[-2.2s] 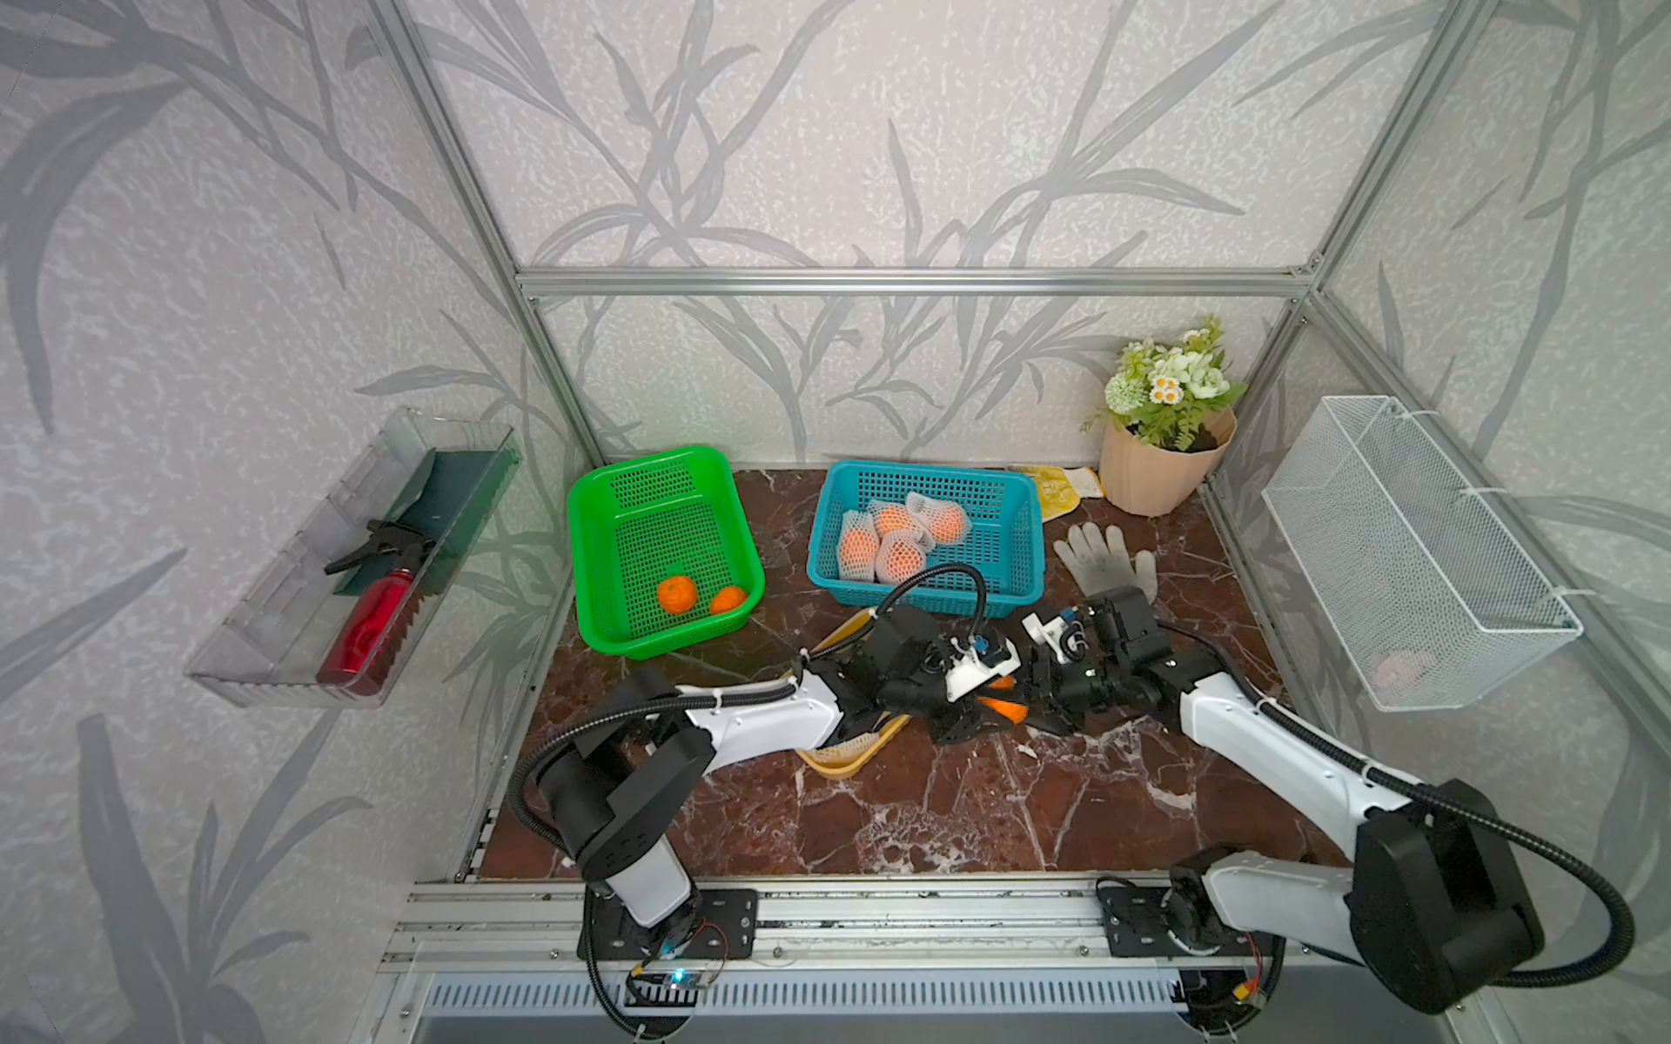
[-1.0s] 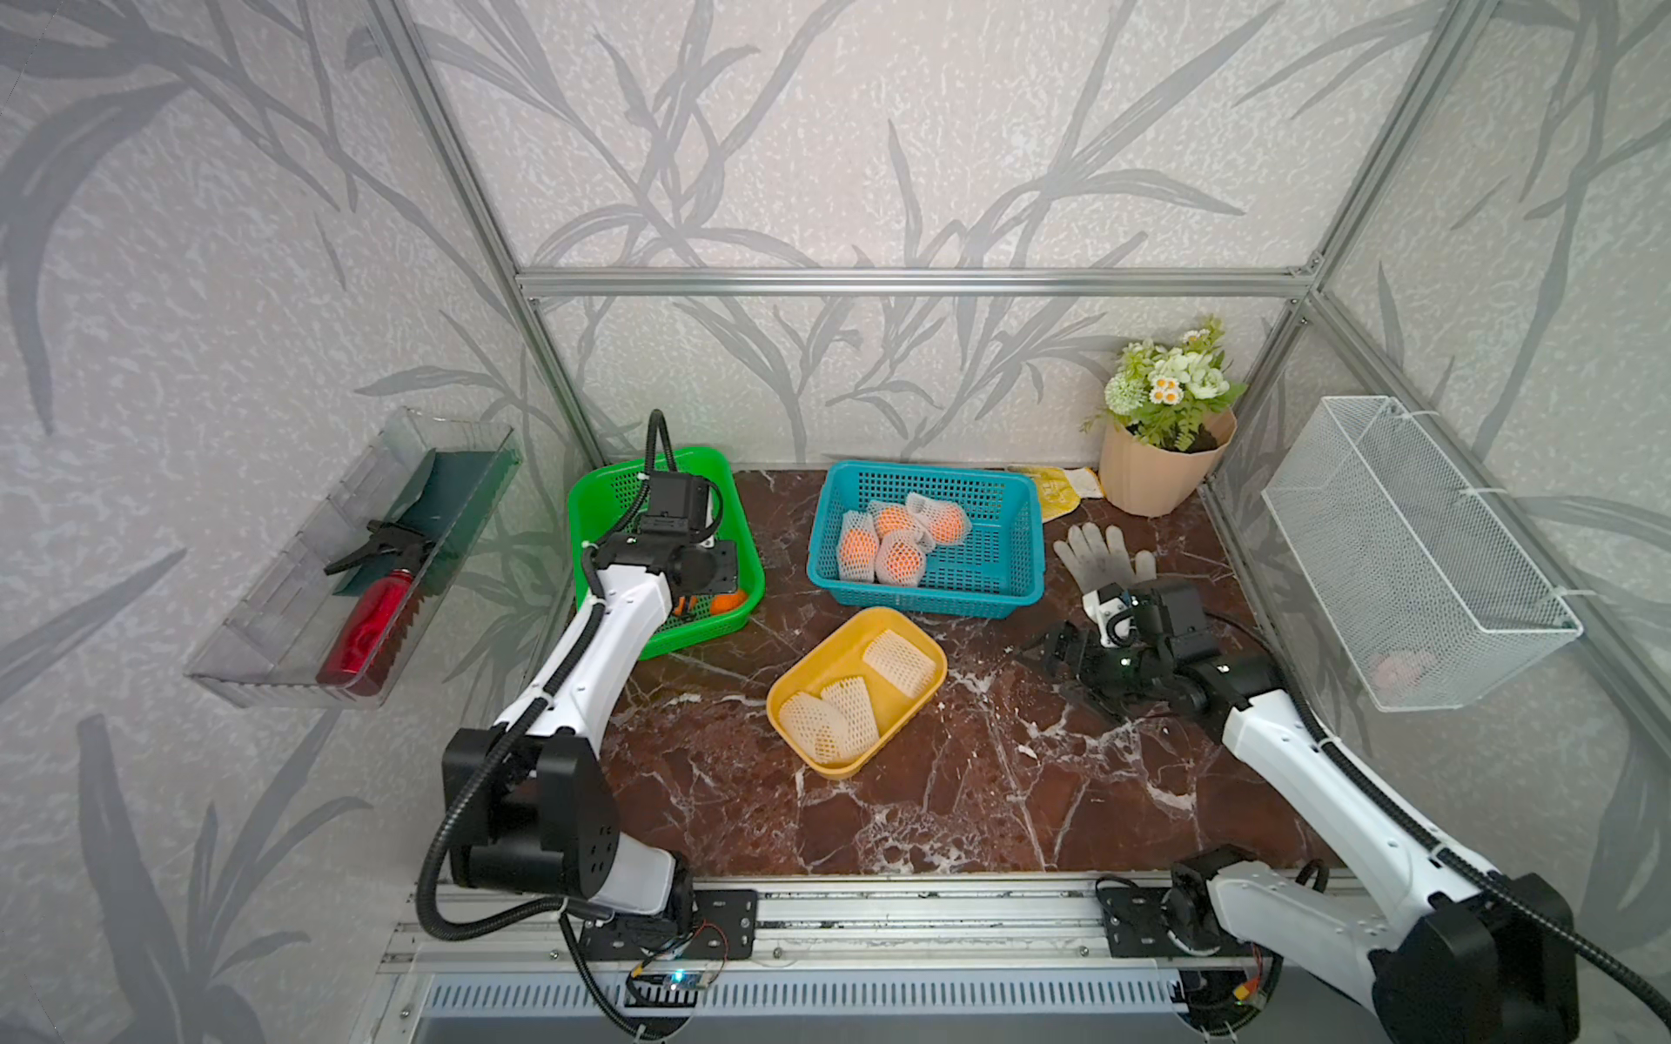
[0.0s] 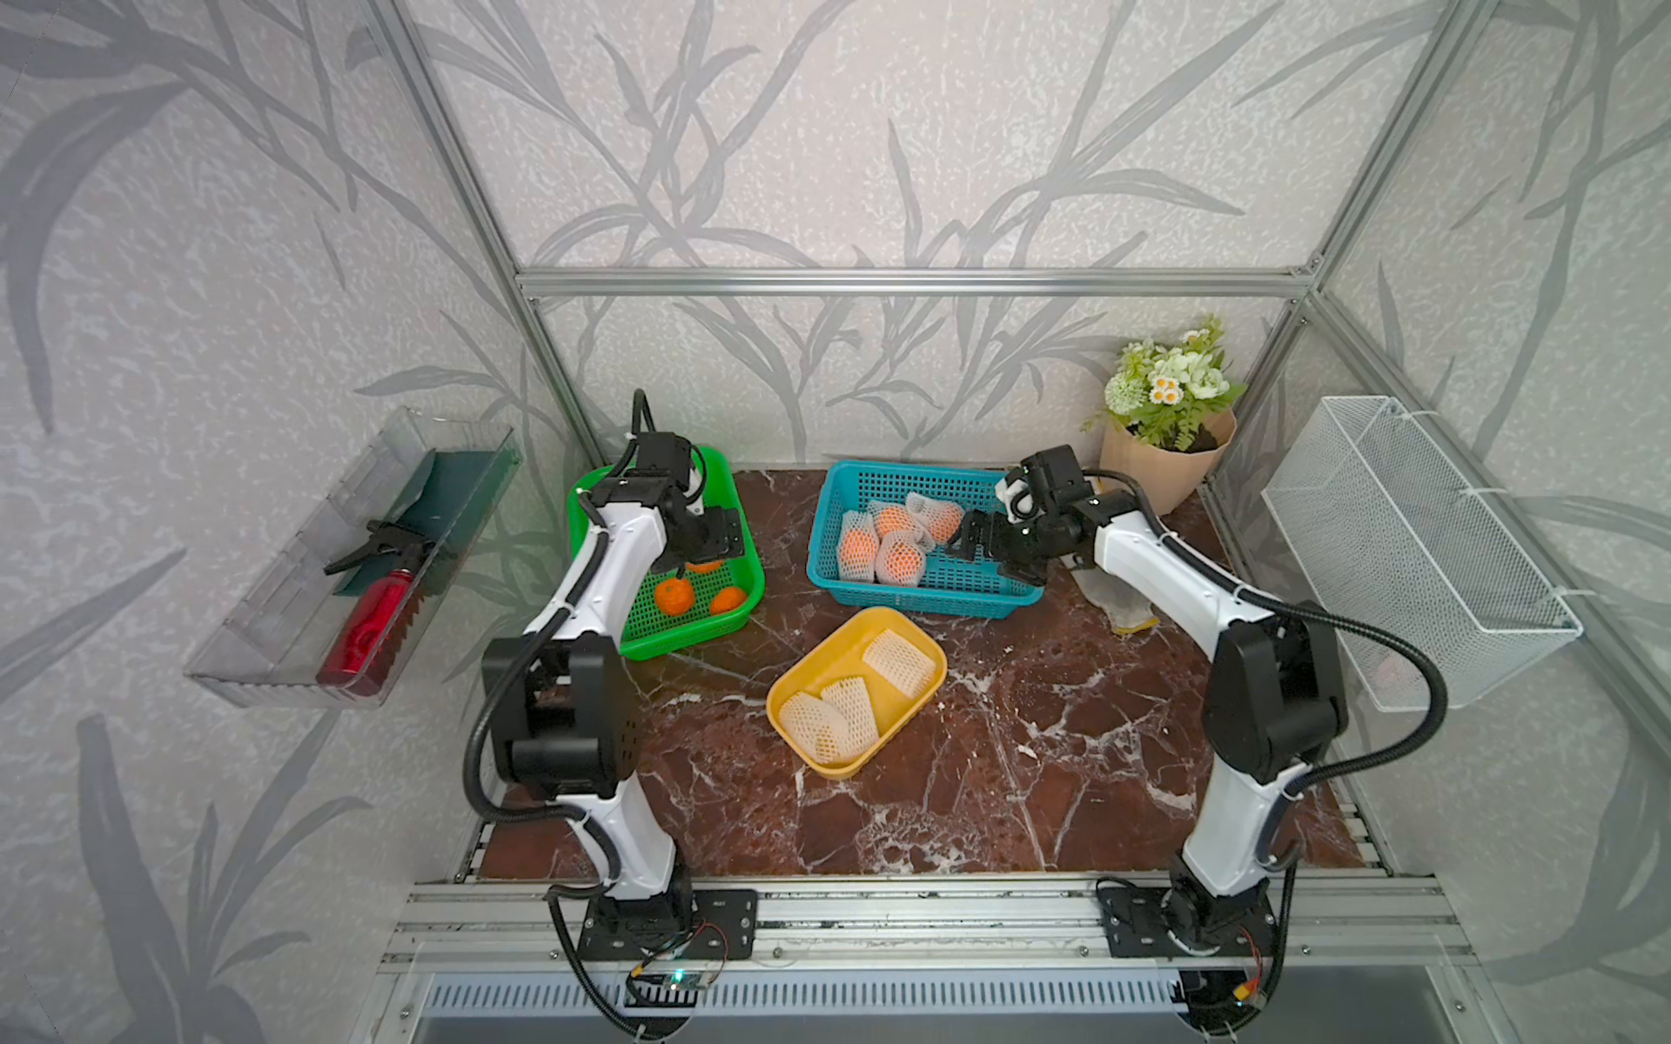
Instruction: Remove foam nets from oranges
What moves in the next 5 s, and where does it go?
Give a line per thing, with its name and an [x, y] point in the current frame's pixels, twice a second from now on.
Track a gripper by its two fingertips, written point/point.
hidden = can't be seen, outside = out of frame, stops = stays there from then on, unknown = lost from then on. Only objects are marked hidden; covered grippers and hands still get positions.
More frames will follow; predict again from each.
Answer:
orange: [948, 525] [948, 525] [943, 519] [944, 512] [975, 508] [1012, 622] [1020, 688] [1022, 713] stops
white foam net: [940, 519] [937, 517] [933, 511] [935, 504] [961, 497] [998, 615] [1014, 686] [1025, 716] stops
robot's left gripper: [690, 556]/[744, 544] [747, 567]/[808, 562] [726, 603]/[788, 602] [728, 627]/[791, 625] [752, 616]/[811, 616] [848, 612]/[903, 628] [929, 666]/[971, 682] [976, 673]/[1008, 679] [996, 703]/[1006, 704] [988, 699]/[996, 701] [958, 682]/[1000, 684]
robot's right gripper: [946, 547]/[996, 567] [930, 529]/[977, 547] [922, 507]/[964, 530] [924, 508]/[952, 526] [950, 499]/[978, 515] [1000, 626]/[1034, 635] [1005, 717]/[1052, 724] [1039, 690]/[1092, 706] [1066, 734]/[1085, 749] [1061, 729]/[1076, 741] [1061, 727]/[1073, 738]

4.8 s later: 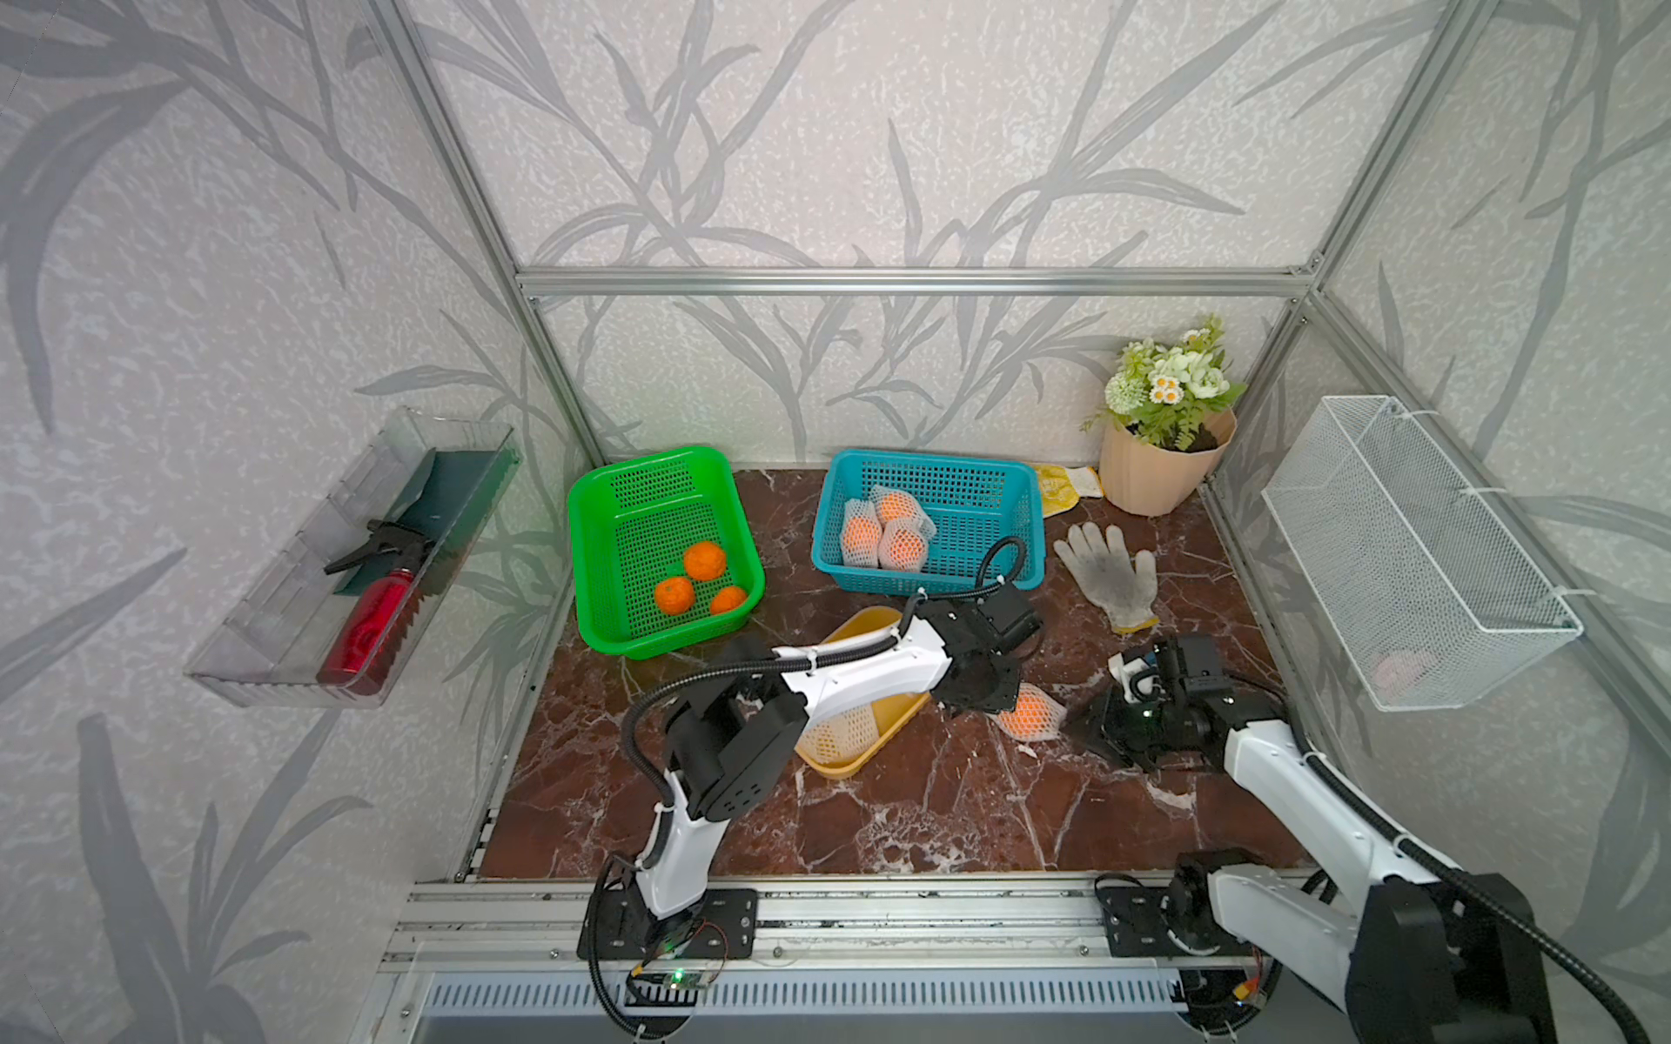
robot's right gripper: [1061, 726]/[1074, 738] [1061, 726]/[1073, 738] [1064, 724]/[1076, 736] [1062, 727]/[1072, 740] [1057, 719]/[1064, 729] [1067, 716]/[1074, 725] [1064, 718]/[1068, 724] [1060, 712]/[1064, 719] [1048, 703]/[1056, 721] [1037, 698]/[1049, 724] [1017, 708]/[1034, 741]

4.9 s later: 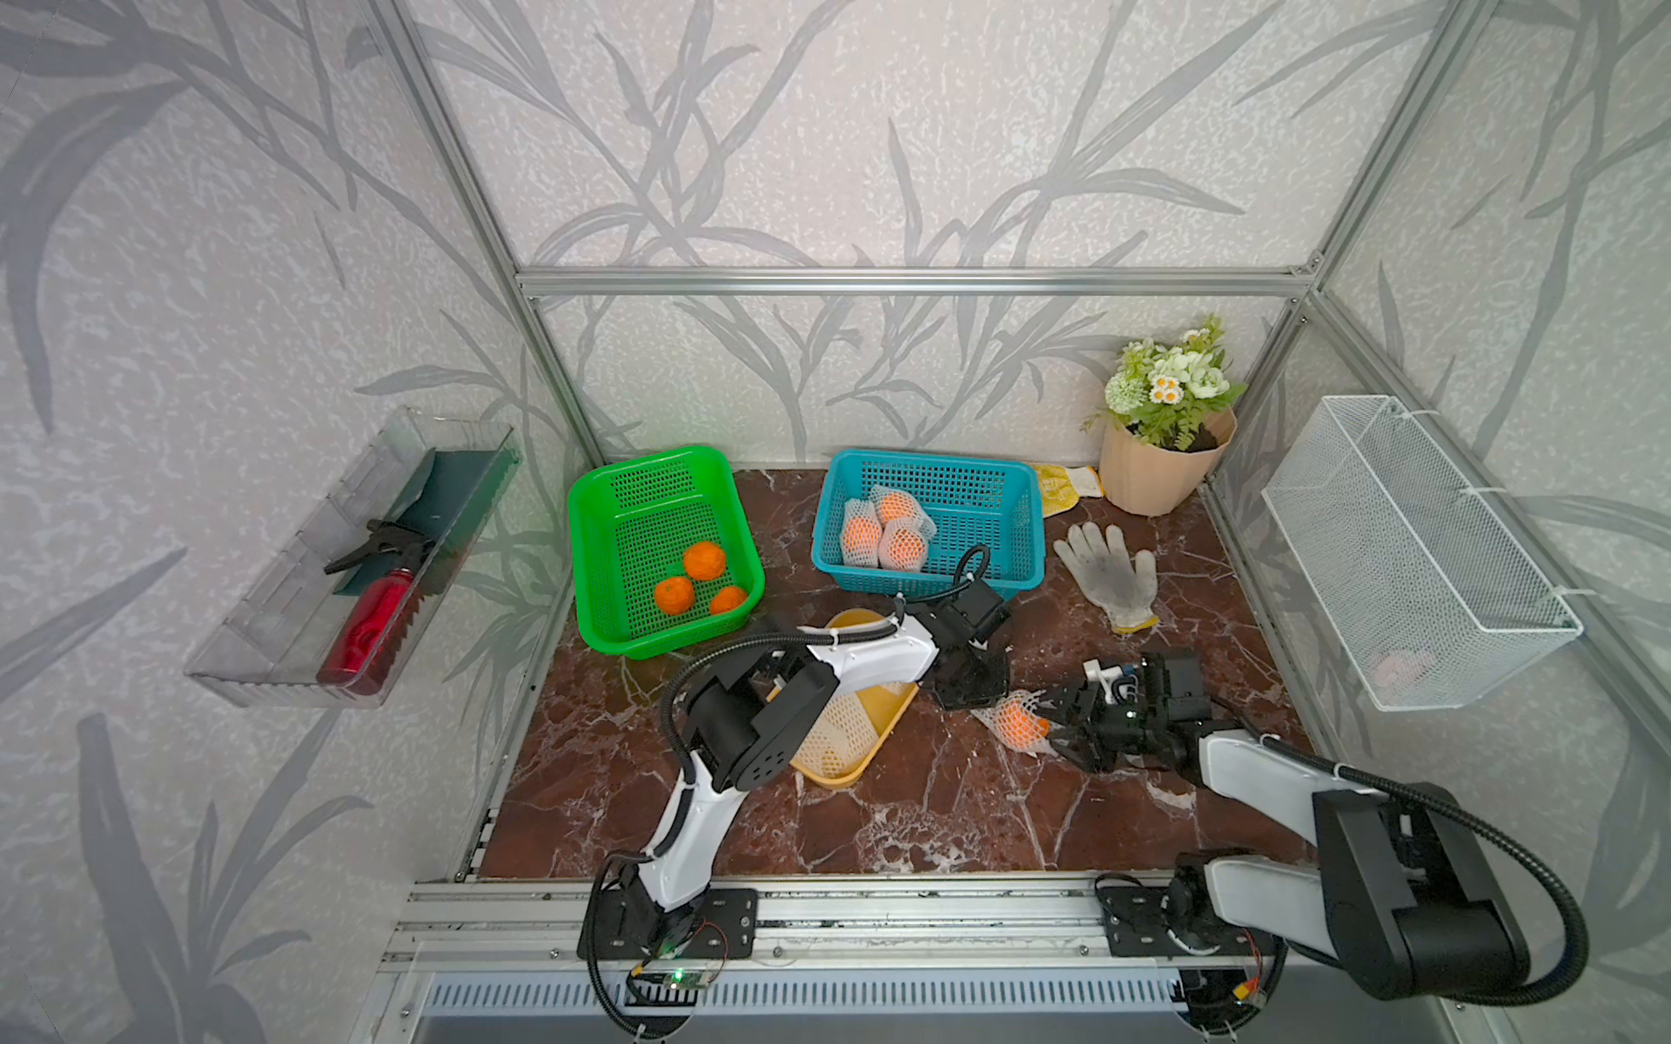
orange: [1023, 723] [1021, 726] [1044, 724] [1061, 734] [1071, 750] [1072, 765] [1065, 781] [1055, 791] stops
white foam net: [1021, 723] [1013, 726] [1021, 720] [1023, 719] [1025, 715] [1033, 693] [989, 638] [899, 640] [853, 704] stops
robot's left gripper: [998, 703]/[1000, 703] [998, 704]/[1000, 703] [994, 698]/[995, 698] [991, 694]/[993, 693] [997, 685]/[998, 685] [1011, 656]/[1013, 655] [978, 616]/[980, 616] [847, 564]/[849, 564] [832, 652]/[833, 652] [815, 649]/[817, 649] [816, 657]/[860, 658]
robot's right gripper: [1023, 705]/[1039, 738] [1010, 712]/[1024, 740] [1039, 699]/[1052, 726] [1048, 715]/[1064, 742] [1060, 738]/[1084, 763] [1067, 740]/[1103, 771] [1070, 688]/[1118, 727] [1058, 677]/[1101, 714] [1038, 702]/[1088, 733] [1032, 752]/[1089, 780] [1028, 764]/[1086, 791]

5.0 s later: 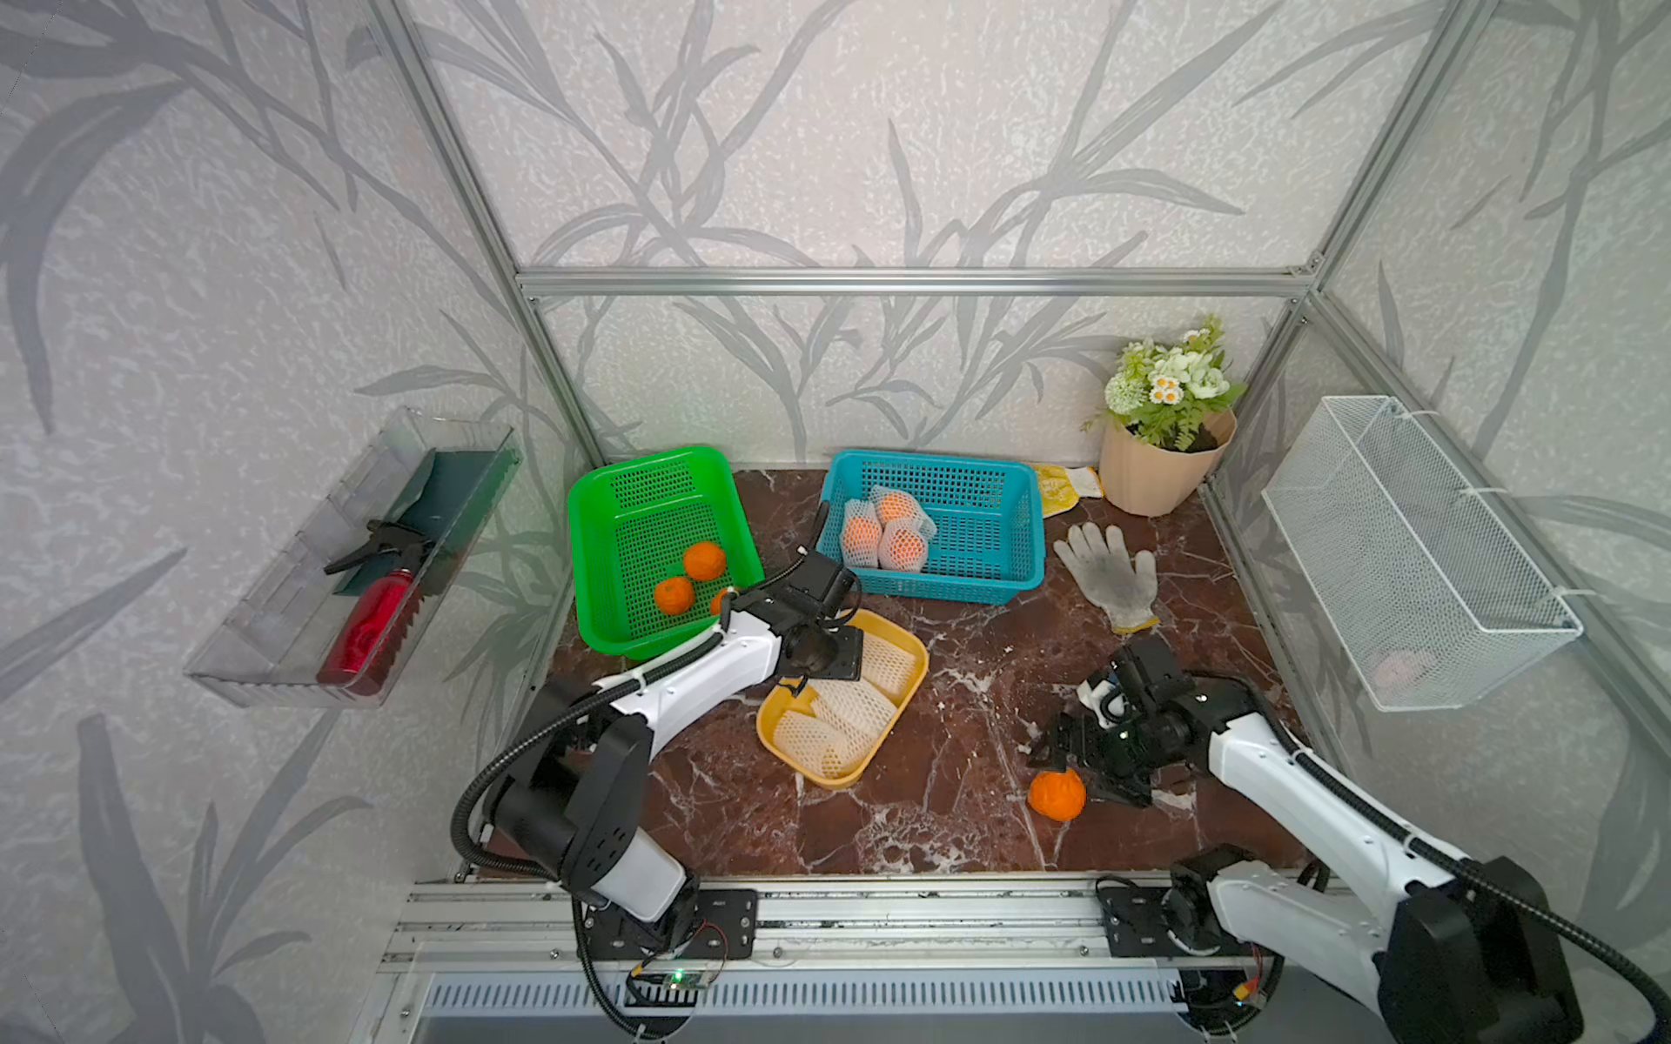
orange: [1055, 791] [1053, 789] [1032, 746] [1005, 718] [990, 709] [933, 670] [868, 625] hidden [681, 603] stops
robot's left gripper: [817, 658]/[857, 660] [798, 573]/[861, 574] [840, 605]/[893, 640] [946, 686]/[977, 740] [982, 679]/[1006, 727] [983, 685]/[997, 713] [865, 617]/[892, 630] [709, 573]/[745, 574] [655, 588]/[690, 588] [670, 599]/[702, 599] [678, 573]/[728, 568]
robot's right gripper: [1029, 763]/[1086, 790] [1025, 783]/[1080, 804] [1010, 735]/[1046, 753] [979, 697]/[1003, 718] [967, 696]/[987, 718] [961, 685]/[984, 718] [984, 667]/[1016, 697] [984, 677]/[1020, 709] [984, 682]/[1021, 713] [986, 683]/[1023, 714] [991, 693]/[1031, 724]

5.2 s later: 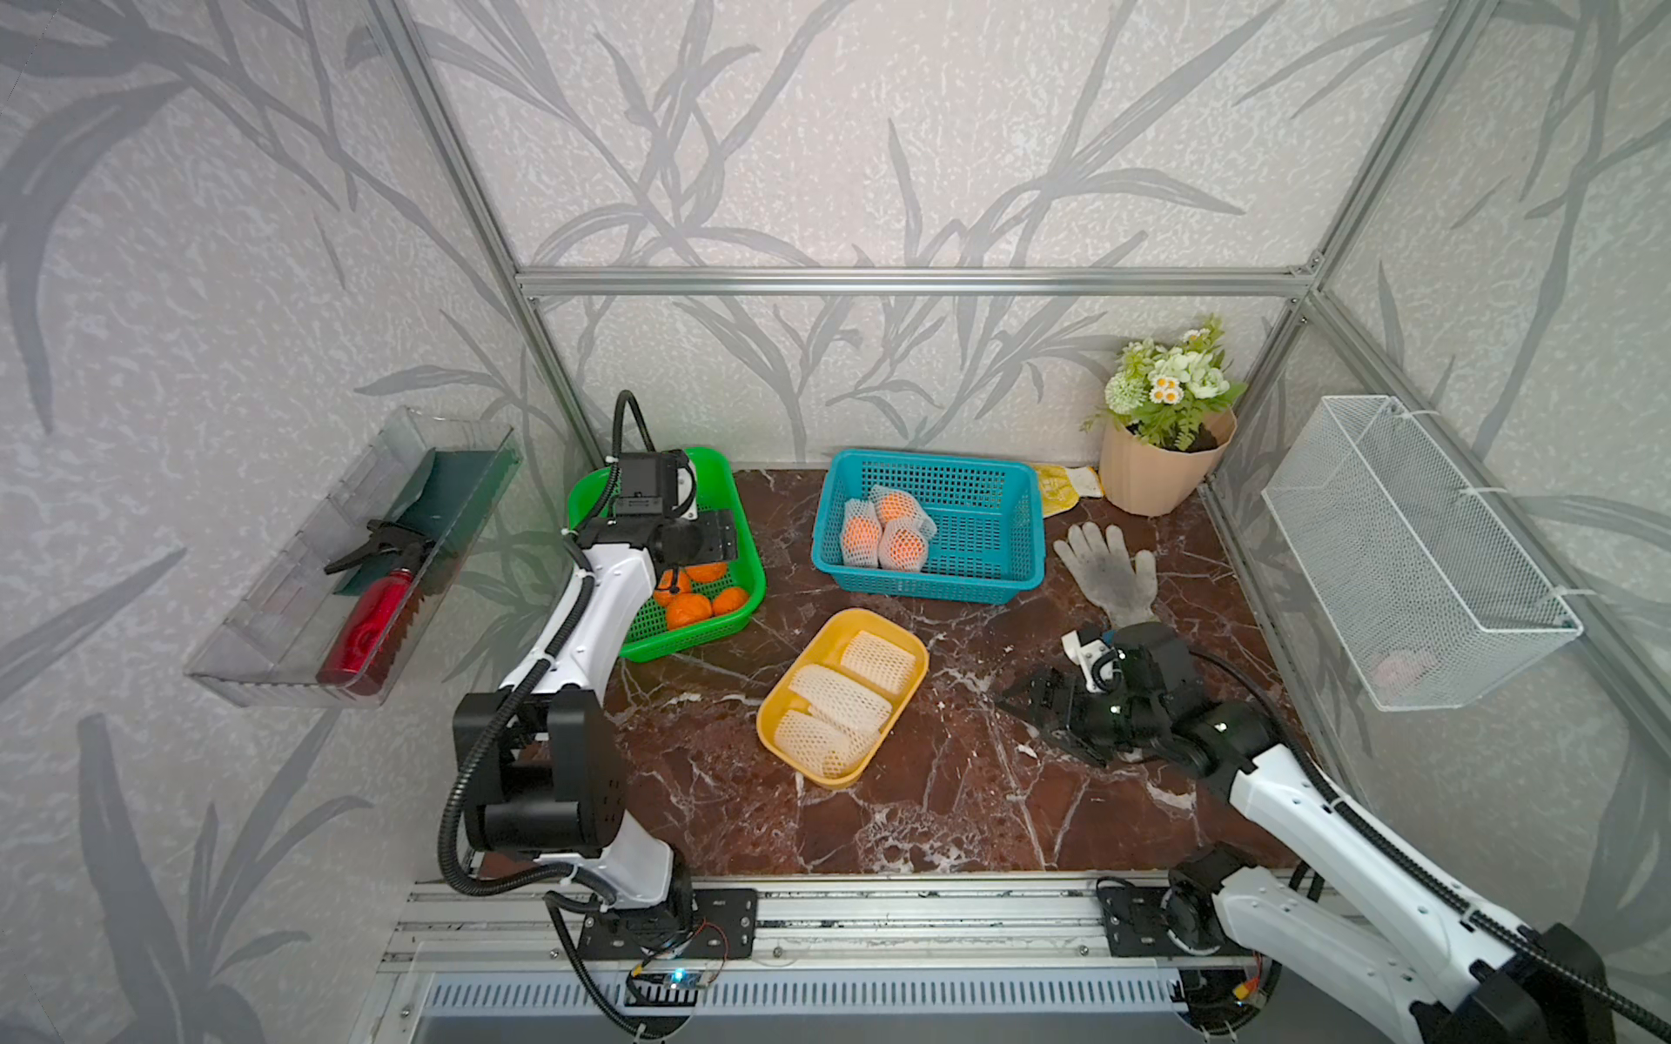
orange in foam net: [903, 548] [903, 548] [903, 548] [903, 548] [903, 548] [901, 548] [898, 548] [901, 543] [909, 522] [937, 538] hidden
robot's left gripper: [683, 541]/[735, 534] [760, 485]/[816, 489] [820, 513]/[873, 522] [826, 526]/[877, 533] [871, 528]/[921, 534] [875, 540]/[922, 547] [882, 540]/[914, 545] [887, 534]/[917, 539] [896, 497]/[924, 503] [918, 483]/[943, 491] [964, 574]/[983, 589]
robot's right gripper: [998, 700]/[1039, 730] [1011, 712]/[1056, 739] [1017, 711]/[1065, 735] [1021, 714]/[1069, 739] [1023, 713]/[1071, 738] [1026, 715]/[1074, 740] [1032, 716]/[1081, 743] [1046, 719]/[1095, 747] [1055, 716]/[1105, 746] [1059, 702]/[1105, 735] [1071, 692]/[1115, 730]

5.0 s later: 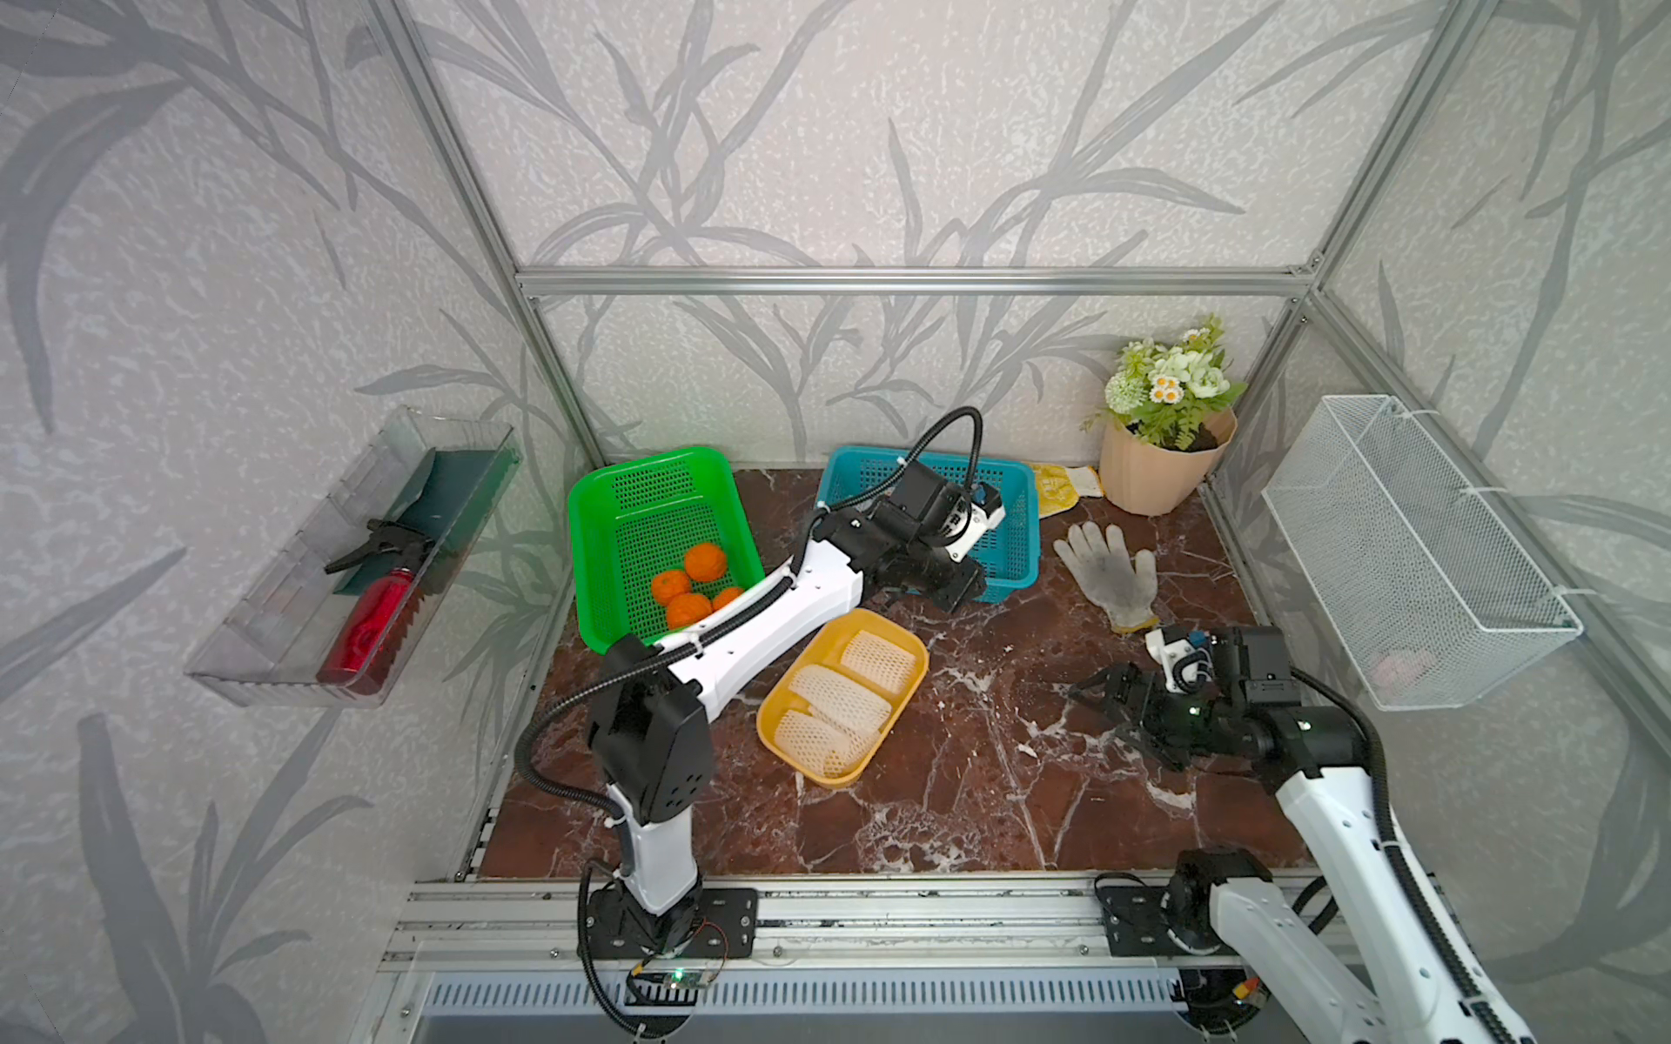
orange in foam net: hidden [927, 543] [927, 543] [927, 543] [927, 543] [927, 543] [927, 543] [929, 514] [988, 584] [994, 697] [989, 726]
robot's left gripper: [964, 574]/[983, 589] [996, 695]/[1007, 716] [999, 732]/[1006, 757] [966, 587]/[1005, 615] [907, 538]/[954, 544] [899, 550]/[950, 550] [914, 555]/[946, 554] [913, 526]/[946, 531] [965, 563]/[994, 589] [958, 695]/[976, 729] [968, 718]/[985, 768]

